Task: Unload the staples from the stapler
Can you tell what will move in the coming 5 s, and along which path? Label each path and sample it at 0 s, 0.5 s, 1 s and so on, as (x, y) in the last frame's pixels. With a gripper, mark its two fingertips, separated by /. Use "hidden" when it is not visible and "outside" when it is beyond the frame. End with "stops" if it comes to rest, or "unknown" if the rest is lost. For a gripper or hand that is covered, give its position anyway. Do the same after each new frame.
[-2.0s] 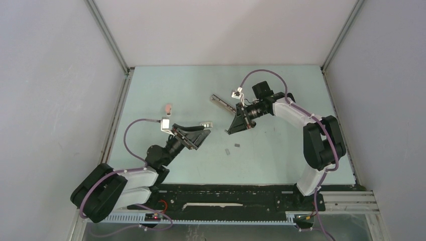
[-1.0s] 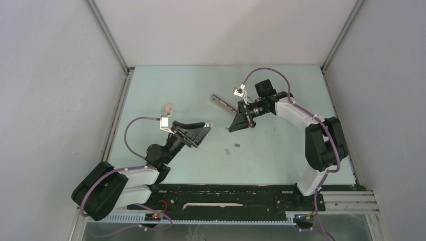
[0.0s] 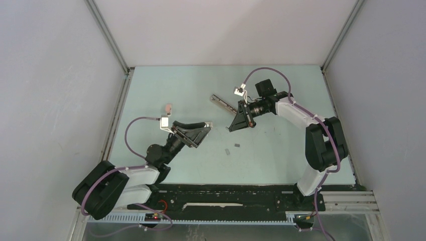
staple strip: (227, 128) (227, 128) (226, 124) (223, 124) (222, 125) (222, 124) stops
robot's left gripper: (205, 123)/(209, 127) (206, 123)/(210, 127) (208, 119)/(212, 123) (209, 118)/(212, 122) (209, 118)/(211, 122) (209, 119)/(212, 122) (209, 118)/(212, 122) (212, 117)/(214, 120) (216, 116)/(217, 117) stops
robot's right gripper: (230, 129)/(230, 128) (230, 129)/(230, 128) (228, 125)/(228, 124) (225, 125)/(225, 125) (224, 125)/(224, 125) (223, 125)/(223, 124) (223, 123)/(223, 123) stops

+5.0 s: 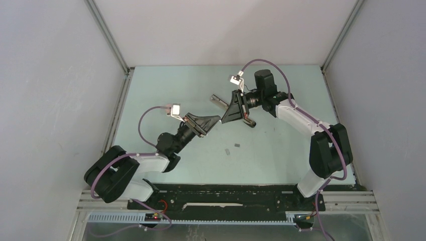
staple strip: (220, 121) (222, 122) (216, 124) (211, 125) (207, 125) hidden hidden hidden hidden hidden hidden
robot's left gripper: (219, 116)/(220, 116) (220, 116)/(220, 117) (212, 118)/(212, 118) (210, 120)/(211, 120) (204, 122)/(205, 122) (205, 121)/(205, 121) (205, 123)/(206, 123) (207, 121)/(208, 121) (207, 122)/(208, 122) (207, 121)/(207, 121) (209, 115)/(210, 115)
robot's right gripper: (221, 121)/(221, 121) (223, 124)/(222, 119) (240, 127)/(241, 117) (244, 129)/(245, 119) stops

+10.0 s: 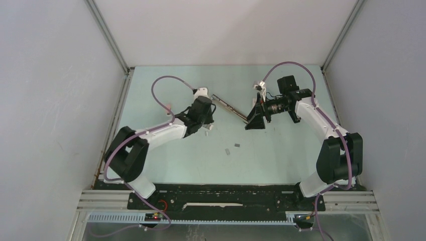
robot's left gripper: (207, 115)/(211, 115) (195, 128)/(197, 128) (197, 132)/(198, 132) (195, 131)/(196, 131) (191, 132)/(192, 131) (188, 132)/(197, 131) (188, 132)/(200, 133) (190, 133)/(202, 133) (188, 130)/(199, 131) (184, 131)/(196, 131) (183, 129)/(195, 130)
robot's right gripper: (246, 127)/(247, 118) (247, 129)/(248, 119) (247, 129)/(248, 119) (247, 130)/(247, 120) (246, 137)/(245, 125) (241, 152)/(236, 138) (242, 157)/(236, 142) (242, 157)/(236, 142) (242, 157)/(236, 143) (243, 157)/(236, 142) (246, 154)/(240, 139)

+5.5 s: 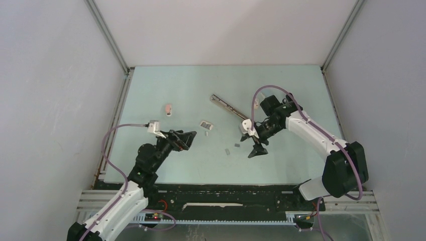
robot's left gripper: (183, 131)/(195, 131) (184, 134)/(196, 134) (184, 134)/(195, 134) (183, 134)/(194, 134) (182, 135)/(194, 134) (182, 135)/(194, 135) (182, 135)/(194, 135) (182, 137)/(195, 136) (182, 127)/(195, 124) (189, 115)/(199, 109) (193, 110)/(203, 105)
robot's right gripper: (248, 157)/(241, 141) (245, 157)/(237, 142) (237, 151)/(235, 140) (238, 150)/(239, 140) (238, 150)/(239, 142) (238, 148)/(238, 147) (237, 149)/(237, 148) (236, 149)/(236, 148) (235, 147)/(235, 146) stops

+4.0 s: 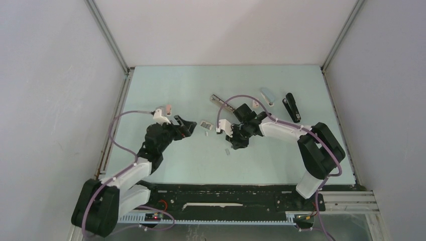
robot's left gripper: (183, 126)/(195, 122) (189, 114)/(200, 109) (193, 110)/(203, 105) (199, 114)/(203, 112) (202, 115)/(204, 114) (202, 117)/(204, 116) (201, 121)/(203, 120) (200, 124)/(203, 123) (192, 119)/(196, 118) (177, 113)/(184, 112) (156, 122)/(168, 122)
robot's right gripper: (235, 147)/(235, 146) (235, 145)/(235, 144) (235, 145)/(235, 144) (235, 145)/(235, 144) (234, 146)/(235, 144) (234, 145)/(234, 144) (234, 145)/(234, 144) (234, 145)/(234, 144) (227, 134)/(227, 133) (212, 124)/(213, 123) (209, 126)/(210, 125)

